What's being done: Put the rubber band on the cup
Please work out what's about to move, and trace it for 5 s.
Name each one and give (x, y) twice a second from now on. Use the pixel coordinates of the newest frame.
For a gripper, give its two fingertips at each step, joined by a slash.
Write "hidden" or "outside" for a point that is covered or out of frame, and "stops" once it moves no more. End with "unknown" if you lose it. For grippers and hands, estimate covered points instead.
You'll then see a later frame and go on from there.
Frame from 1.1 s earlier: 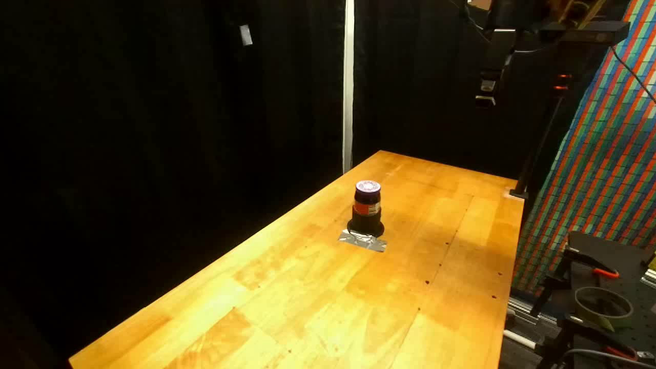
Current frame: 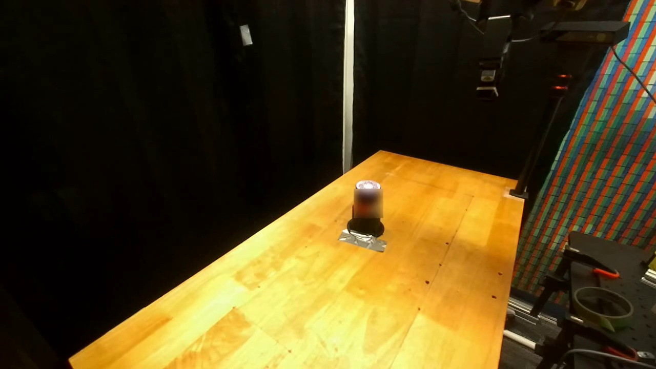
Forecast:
thin rubber band: (488, 90) (447, 109) (399, 130) (371, 149) (362, 167) (360, 179) (359, 185) (360, 188) (365, 187) (371, 188) (376, 191)
gripper: (486, 103)/(483, 99) (455, 112)/(438, 119) (407, 130)/(388, 139) (380, 149)/(362, 158) (372, 167)/(356, 176) (370, 178)/(355, 187) (368, 184)/(354, 194) (370, 187)/(355, 197) (375, 187)/(360, 197) (381, 188)/(365, 197) (390, 194)/(374, 203)

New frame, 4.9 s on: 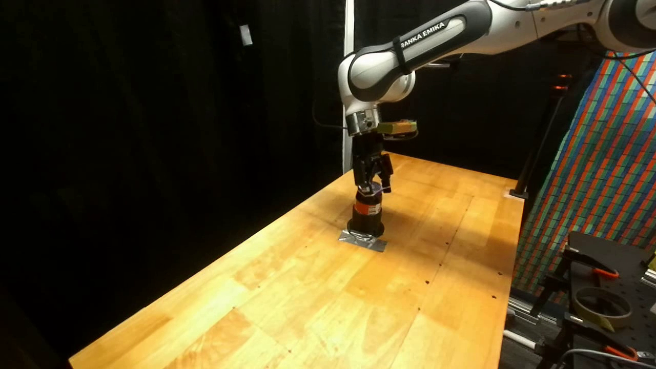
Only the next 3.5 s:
gripper: (388, 192)/(372, 200) (395, 202)/(384, 208) (404, 211)/(402, 212) (395, 202)/(394, 203) (388, 201)/(387, 202) (397, 198)/(396, 199) (401, 193)/(400, 194) (401, 187)/(401, 188)

